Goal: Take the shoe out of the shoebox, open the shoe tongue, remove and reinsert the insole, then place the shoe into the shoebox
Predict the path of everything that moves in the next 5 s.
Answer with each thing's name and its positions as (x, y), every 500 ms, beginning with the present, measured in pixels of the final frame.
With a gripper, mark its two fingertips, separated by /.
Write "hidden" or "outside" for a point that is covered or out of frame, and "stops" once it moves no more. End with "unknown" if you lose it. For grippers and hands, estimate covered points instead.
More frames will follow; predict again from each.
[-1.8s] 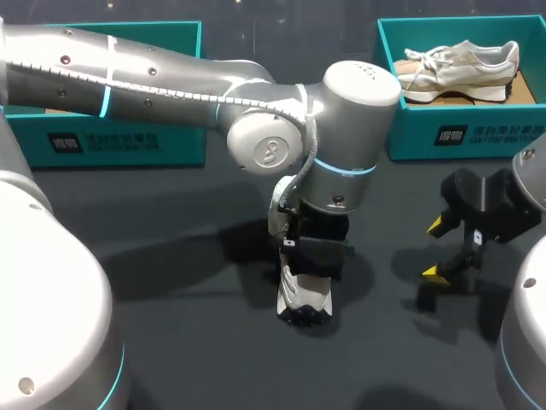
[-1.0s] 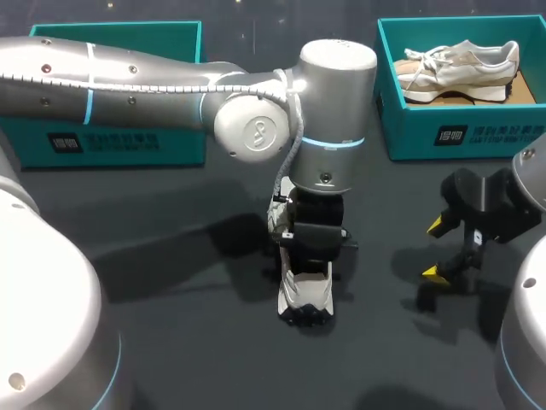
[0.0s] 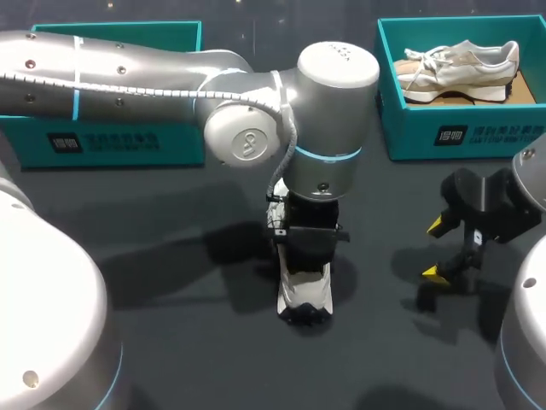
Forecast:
robot's left gripper: (297, 278)/(297, 278) (301, 283)/(301, 283) (313, 265)/(313, 265) (306, 244)/(306, 244) (312, 241)/(292, 243) (327, 236)/(282, 239) (330, 227)/(283, 231) (322, 213)/(284, 216) (309, 186)/(289, 188) (309, 176)/(295, 178) (308, 193)/(295, 195)

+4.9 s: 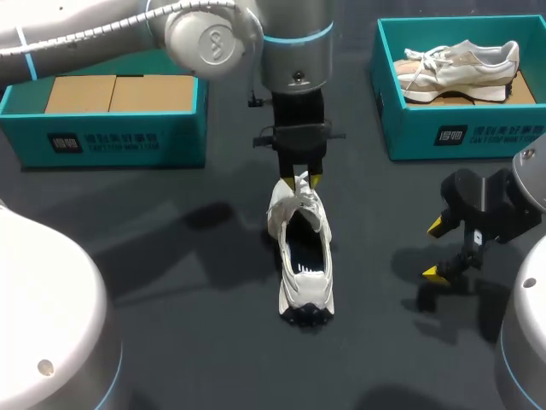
robot's left gripper: (308, 187)/(294, 188) (306, 221)/(297, 222) (310, 224)/(300, 225) (314, 248)/(305, 248) (308, 258)/(299, 258) (315, 240)/(301, 242) (323, 226)/(274, 239) (315, 232)/(272, 257) (300, 236)/(277, 280) (296, 245)/(290, 294) (301, 261)/(302, 308)

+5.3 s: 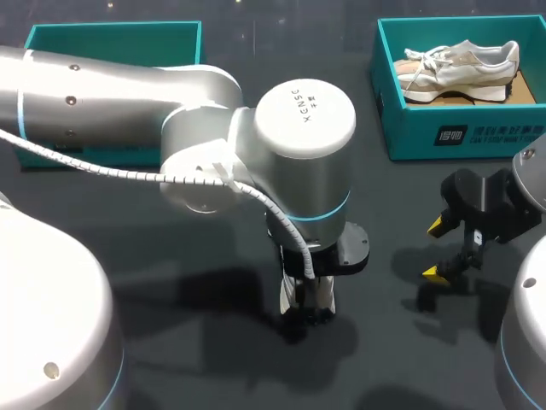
white and black sneaker: (303, 251) (303, 251) (303, 251) (302, 243) (303, 210) (287, 165) (246, 119) (232, 105) (177, 73) (108, 33) (67, 19)
robot's left gripper: (305, 276)/(308, 313) (311, 289)/(314, 317) (310, 299)/(314, 322) (311, 309)/(312, 318) (305, 290)/(305, 300) (280, 239)/(279, 248) (225, 184)/(222, 192) (211, 175)/(208, 183) (173, 124)/(171, 131) (95, 69)/(92, 75) (38, 52)/(35, 57)

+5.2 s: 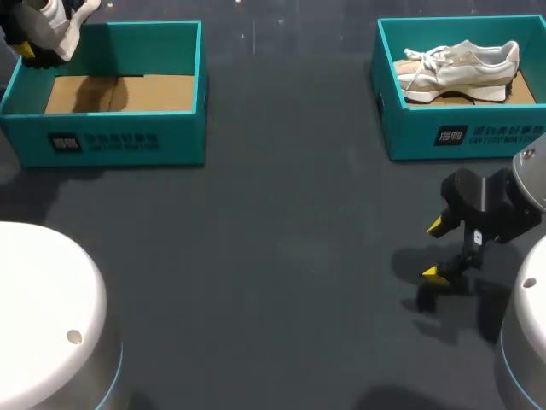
white and black sneaker: (58, 17) (78, 15) (87, 22) (94, 32) (97, 48) (100, 64) (105, 79) (111, 91) (117, 104) (118, 109) (118, 109)
robot's left gripper: (34, 51)/(29, 56) (26, 46)/(18, 50) (21, 49)/(11, 50) (16, 39)/(6, 38) (20, 58)/(10, 57) (17, 58)/(8, 56) (33, 78)/(25, 77) (44, 98)/(36, 96) (53, 110)/(45, 109) (55, 117)/(47, 116) (56, 121)/(45, 119)

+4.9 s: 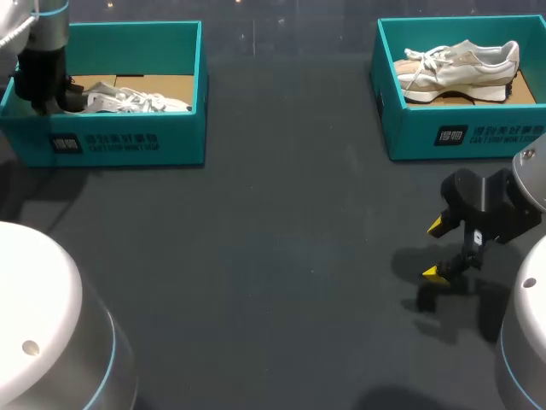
robot's left gripper: (55, 121)/(46, 119) (63, 121)/(39, 116) (71, 101)/(31, 96) (47, 72)/(3, 67) (24, 43)/outside (19, 36)/outside stops
robot's right gripper: (427, 278)/(431, 240) (427, 278)/(431, 240) (427, 278)/(431, 240) (427, 278)/(431, 240) (427, 278)/(431, 240) (429, 269)/(437, 232) (443, 172)/(468, 149) (449, 118)/(476, 101) (460, 103)/(496, 89) (482, 61)/(521, 54) (482, 53)/(521, 47)

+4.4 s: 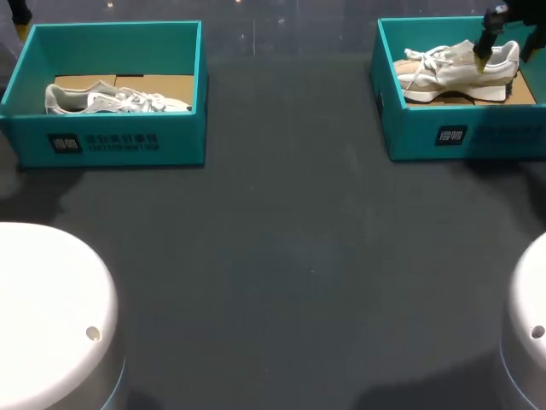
white and beige sneaker: (458, 73) (458, 73) (458, 73) (458, 73) (458, 73) (458, 73) (458, 73) (458, 73) (457, 73) (457, 70) (460, 58)
robot's right gripper: (479, 68)/(518, 61) (482, 53)/(521, 47) (485, 51)/(528, 47) (492, 48)/(533, 44) (494, 52)/(528, 49) (500, 57)/(527, 54) (499, 66)/(523, 65) (495, 73)/(520, 72) (496, 79)/(518, 79) (506, 76)/(515, 76) (517, 59)/(525, 59)

